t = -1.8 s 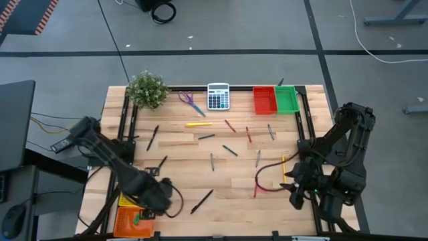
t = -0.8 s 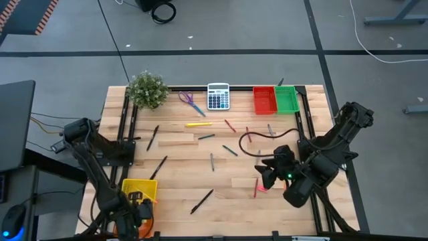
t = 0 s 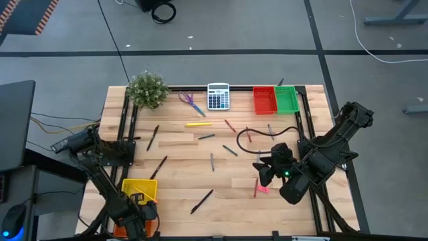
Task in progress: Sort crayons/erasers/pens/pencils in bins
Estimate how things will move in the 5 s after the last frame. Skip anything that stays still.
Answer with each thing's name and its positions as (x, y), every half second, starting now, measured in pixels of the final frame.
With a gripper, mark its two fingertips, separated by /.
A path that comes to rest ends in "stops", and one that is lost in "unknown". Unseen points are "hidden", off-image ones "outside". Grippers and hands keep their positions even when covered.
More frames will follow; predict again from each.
robot's left gripper: (141, 219)/(141, 225) (138, 219)/(138, 229) (134, 215)/(134, 225) (176, 190)/(178, 198) (204, 171)/(208, 178) (209, 175)/(211, 180) (199, 191)/(201, 194) (205, 202)/(208, 206) (204, 197)/(207, 201) (201, 198)/(204, 202) (198, 194)/(199, 195)
robot's right gripper: (253, 164)/(260, 159) (255, 169)/(261, 163) (258, 175)/(263, 168) (252, 185)/(258, 179) (256, 184)/(262, 178) (258, 162)/(265, 155) (258, 162)/(266, 158) (261, 166)/(268, 160) stops

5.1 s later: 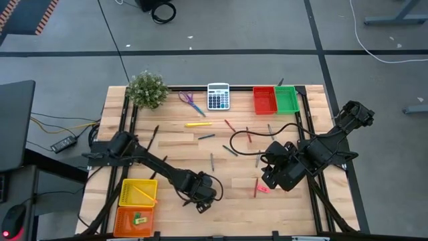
black pen: (196, 197) (198, 191) (207, 182) (223, 167) (246, 136) (255, 100) (259, 87) (264, 87) (266, 86) stops
robot's left gripper: (197, 192)/(198, 194) (196, 189)/(197, 191) (211, 180)/(212, 182) (228, 166)/(229, 167) (251, 134)/(253, 135) (254, 93)/(256, 93) (263, 85)/(263, 85) stops
robot's right gripper: (262, 169)/(268, 162) (263, 169)/(268, 161) (264, 172)/(270, 164) (280, 151)/(285, 144) (283, 137)/(288, 131) (279, 115)/(286, 112) (266, 110)/(274, 108) (261, 100)/(268, 100) (258, 97)/(265, 97) (260, 96)/(263, 96) (261, 95)/(263, 95)

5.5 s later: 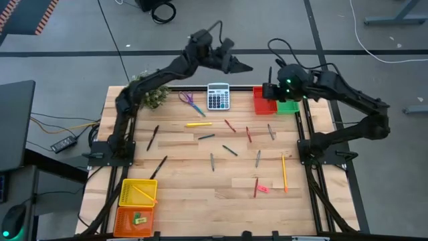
black pen: (270, 84) (270, 83) (267, 88) (271, 94) (270, 96) (270, 97) (270, 96) (268, 97) (267, 99) stops
robot's left gripper: (252, 70)/(252, 70) (249, 85)/(251, 87) (251, 94)/(253, 96) (248, 96)/(250, 98) (250, 97)/(252, 99) (250, 98)/(252, 100) (250, 99)/(252, 102) (250, 99)/(252, 102) (249, 101)/(251, 104) (244, 106)/(246, 108) (225, 107)/(229, 110)
robot's right gripper: (265, 95)/(267, 95) (266, 92)/(268, 92) (262, 97)/(263, 97) (268, 102)/(270, 103) (262, 107)/(264, 108) (262, 106)/(263, 107) (263, 103)/(265, 104) (263, 102)/(266, 103) (261, 100)/(265, 102) (258, 96)/(262, 97) (261, 94)/(263, 93)

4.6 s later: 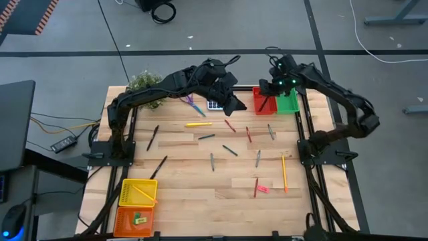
robot's left gripper: (244, 106)/(246, 108) (214, 111)/(218, 113) (184, 123)/(188, 125) (166, 128)/(172, 132) (151, 135)/(159, 139) (152, 133)/(159, 136) (150, 129)/(156, 132) (151, 130)/(156, 132) (153, 132)/(156, 134) stops
robot's right gripper: (259, 93)/(262, 94) (261, 95)/(264, 94) (260, 101)/(262, 100) (262, 105)/(264, 103) (264, 99)/(267, 97) (264, 105)/(268, 105) (259, 104)/(263, 104) stops

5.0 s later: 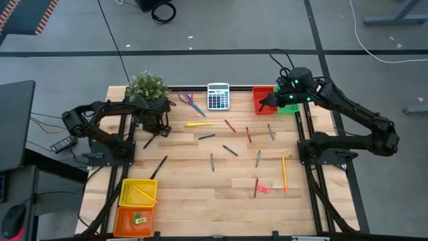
black pen: (152, 138) (153, 138) (154, 140) (165, 138) (181, 133) (197, 128) (202, 131) (207, 133) stops
robot's left gripper: (155, 134)/(158, 135) (155, 136)/(159, 138) (156, 137)/(158, 137) (168, 133)/(169, 134) (189, 120)/(190, 121) (202, 125)/(202, 126) (209, 129)/(209, 130) (212, 131)/(212, 132) stops
robot's right gripper: (259, 102)/(262, 102) (261, 101)/(264, 101) (261, 103)/(263, 103) (258, 98)/(260, 98) (250, 110)/(250, 106) (234, 118)/(234, 113) (224, 129)/(223, 123) (220, 132)/(219, 121) (216, 132)/(215, 122) stops

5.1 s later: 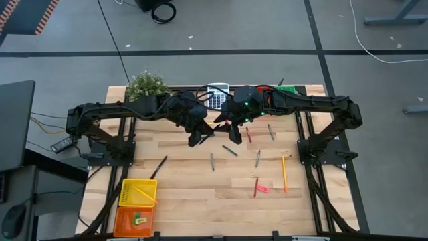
black pen: (209, 135) (209, 135) (209, 135) (210, 135) (210, 135) (228, 123) (257, 102) (264, 101) stops
robot's left gripper: (213, 131)/(213, 133) (213, 131)/(213, 133) (213, 131)/(213, 133) (213, 132)/(213, 133) (213, 131)/(213, 133) (207, 125)/(208, 129) (199, 113)/(201, 118) (199, 113)/(201, 117) (198, 113)/(201, 116) (201, 117)/(203, 120) (208, 116)/(210, 118)
robot's right gripper: (214, 130)/(214, 123) (214, 130)/(214, 123) (215, 131)/(215, 124) (216, 130)/(215, 128) (216, 132)/(216, 130) (224, 123)/(224, 121) (255, 94)/(255, 92) (268, 91)/(268, 89) (265, 96)/(265, 94) (263, 95)/(264, 94) (262, 98)/(263, 94)

